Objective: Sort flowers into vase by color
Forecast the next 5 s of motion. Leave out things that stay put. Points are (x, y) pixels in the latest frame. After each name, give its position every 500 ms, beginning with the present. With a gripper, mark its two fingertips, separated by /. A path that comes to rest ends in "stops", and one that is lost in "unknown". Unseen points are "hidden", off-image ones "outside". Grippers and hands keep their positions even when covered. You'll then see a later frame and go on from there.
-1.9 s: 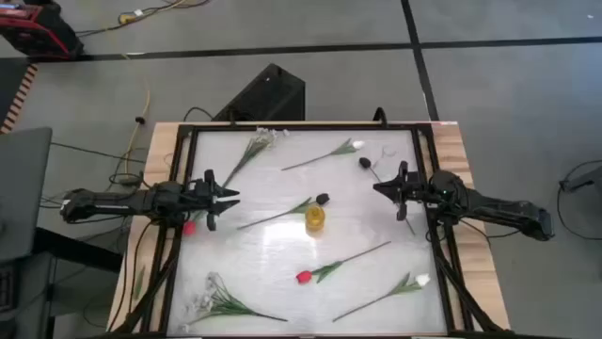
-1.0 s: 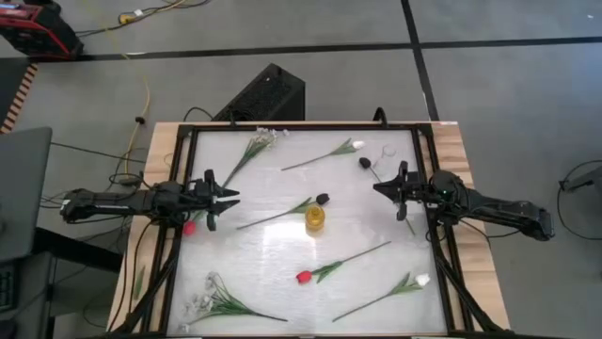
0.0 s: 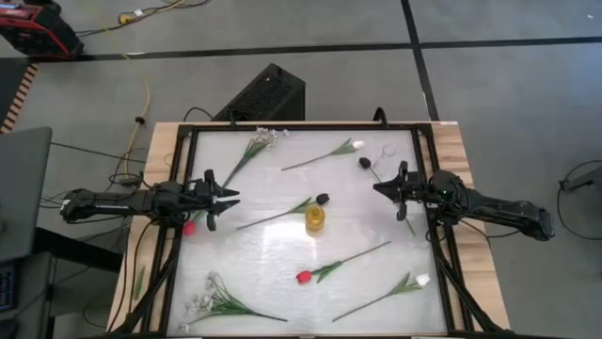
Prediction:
black tulip with leaves: (291, 211) (291, 211) (291, 211) (291, 211) (291, 211) (291, 211) (291, 211) (289, 207) (286, 200) (283, 194) (283, 202)
robot's left gripper: (240, 195)/(240, 201) (240, 195)/(240, 201) (239, 191)/(240, 197) (243, 193)/(244, 199) (257, 192)/(259, 198) (279, 209)/(279, 215) (284, 213)/(284, 219) (279, 218)/(279, 219) (284, 194)/(284, 194) (281, 197)/(281, 197) (280, 204)/(280, 204)
robot's right gripper: (374, 188)/(374, 186) (374, 188)/(374, 186) (375, 183)/(376, 182) (376, 190)/(375, 188) (364, 209)/(364, 207) (354, 247)/(353, 245) (351, 252)/(350, 250) (351, 252)/(350, 250) (346, 250)/(346, 247) (333, 251)/(332, 248) (317, 233)/(316, 230)

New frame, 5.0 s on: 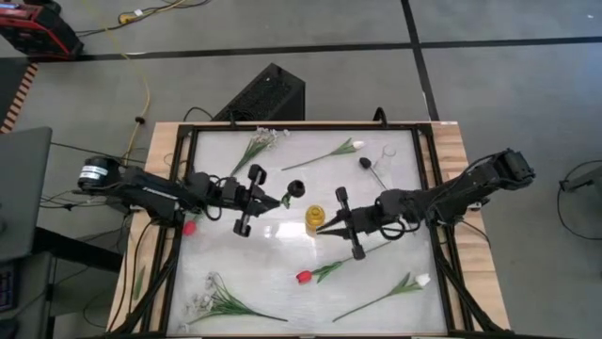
black tulip with leaves: (283, 202) (303, 208) (325, 207) (335, 199) (336, 198) (337, 202) (338, 206) (336, 204) stops
robot's left gripper: (280, 204)/(280, 204) (303, 207)/(303, 207) (320, 204)/(320, 204) (332, 199)/(332, 199) (334, 204)/(334, 204) (335, 207)/(335, 207) (334, 208)/(334, 208) (331, 208)/(330, 210) (321, 192)/(316, 204) (282, 177)/(282, 191) (279, 180)/(279, 194)
robot's right gripper: (317, 233)/(316, 230) (317, 235)/(316, 232) (328, 253)/(327, 250) (331, 253)/(330, 250) (331, 253)/(331, 250) (332, 252)/(332, 249) (336, 240)/(335, 237) (332, 215)/(332, 215) (330, 206)/(330, 205) (348, 220)/(348, 218) (371, 204)/(371, 203)

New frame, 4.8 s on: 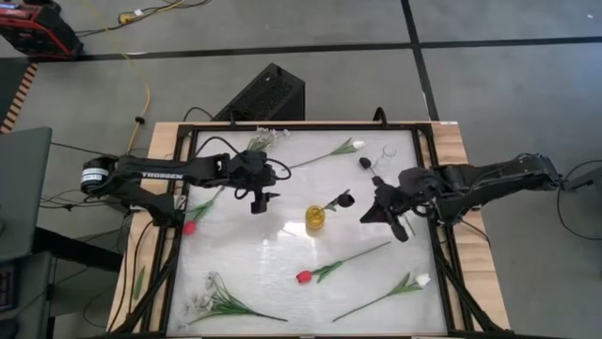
black tulip with bare stem: (386, 191) (386, 191) (386, 191) (379, 188) (348, 172) (321, 169) (311, 170) (309, 172) (309, 175) (302, 173) (283, 178)
robot's left gripper: (279, 180)/(280, 194) (280, 181)/(280, 195) (281, 188)/(282, 202) (284, 195)/(283, 209) (294, 190)/(292, 205) (294, 160)/(296, 175) (307, 154)/(309, 169) (307, 152)/(309, 166) (308, 166)/(308, 166) (299, 157)/(299, 157) (281, 178)/(281, 178)
robot's right gripper: (361, 221)/(361, 220) (381, 193)/(384, 190) (380, 189)/(387, 183) (383, 192)/(386, 190) (348, 177)/(349, 177) (318, 167)/(319, 167) (307, 167)/(307, 166) (307, 171)/(307, 171) (306, 179)/(306, 176) (321, 179)/(322, 167) (343, 168)/(346, 154)

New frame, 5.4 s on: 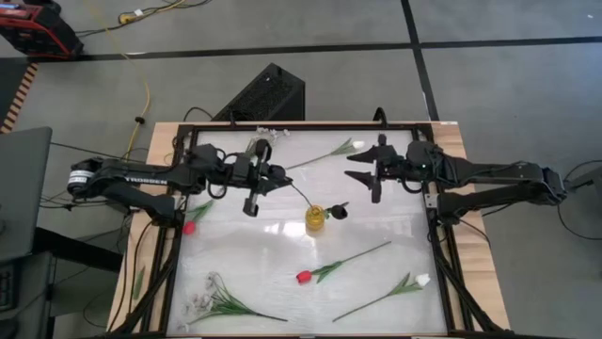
black tulip with bare stem: (291, 186) (295, 191) (299, 196) (301, 201) (297, 201) stops
red tulip: (337, 265) (337, 265) (337, 265) (337, 265) (337, 265) (337, 265) (334, 265) (326, 267) (296, 255) (289, 246) (290, 249)
robot's left gripper: (292, 181)/(292, 181) (299, 184)/(299, 184) (309, 193)/(309, 193) (310, 200)/(308, 206) (280, 199)/(274, 214) (239, 187)/(239, 202) (256, 203)/(252, 218) (262, 220)/(256, 236) (276, 235)/(269, 250) (300, 250)/(292, 266) (304, 243)/(298, 259)
robot's right gripper: (345, 172)/(347, 158) (346, 183)/(347, 169) (355, 212)/(355, 198) (357, 239)/(355, 225) (362, 268)/(358, 254) (354, 277)/(350, 263) (352, 267)/(350, 255) (333, 266)/(333, 265) (298, 252)/(298, 252) (292, 246)/(292, 246) (293, 249)/(293, 248)

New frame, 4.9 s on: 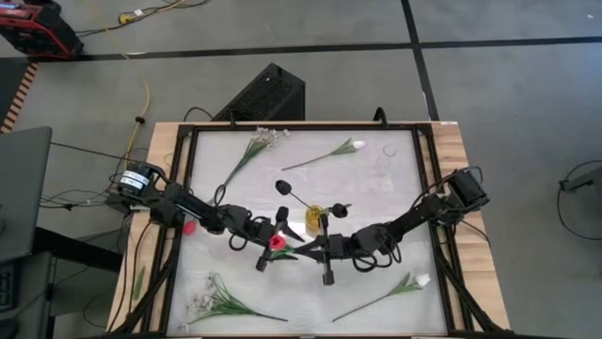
red tulip: (290, 250) (290, 247) (297, 239) (305, 231) (312, 224) (314, 226) (315, 226) (313, 223) (312, 220) (309, 217) (309, 211)
robot's left gripper: (304, 243)/(298, 259) (306, 247)/(303, 255) (303, 254)/(303, 254) (312, 232)/(312, 232) (321, 222)/(321, 222) (320, 218)/(320, 218) (320, 219)/(320, 219) (320, 217)/(320, 217) (320, 211)/(320, 214) (314, 211)/(312, 224) (288, 213)/(285, 228)
robot's right gripper: (293, 249)/(293, 249) (293, 247)/(293, 246) (297, 264)/(295, 252) (329, 276)/(326, 258) stops

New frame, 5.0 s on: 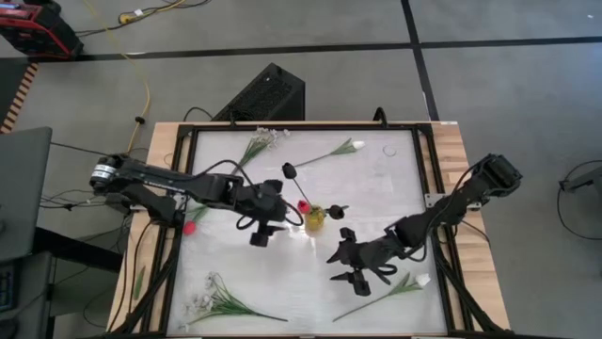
red tulip: (213, 201) (213, 201) (213, 201) (213, 201) (213, 201) (213, 200) (214, 200) (228, 200) (237, 224) (242, 259) (246, 275)
robot's left gripper: (288, 213)/(285, 228) (241, 224)/(239, 239) (234, 222)/(235, 238) (221, 187)/(227, 198) (216, 185)/(224, 194) (215, 191)/(221, 200) (216, 193)/(216, 193) (231, 182)/(231, 182) (247, 221)/(247, 221) (247, 259)/(247, 259) (263, 280)/(263, 280)
robot's right gripper: (331, 279)/(328, 262) (338, 278)/(335, 261) (339, 278)/(335, 261) (337, 285)/(333, 268) (338, 285)/(333, 268) (339, 285)/(334, 267) (340, 287)/(335, 270) (332, 281)/(327, 264) (330, 280)/(322, 263) (326, 290)/(316, 274) (326, 311)/(318, 300)

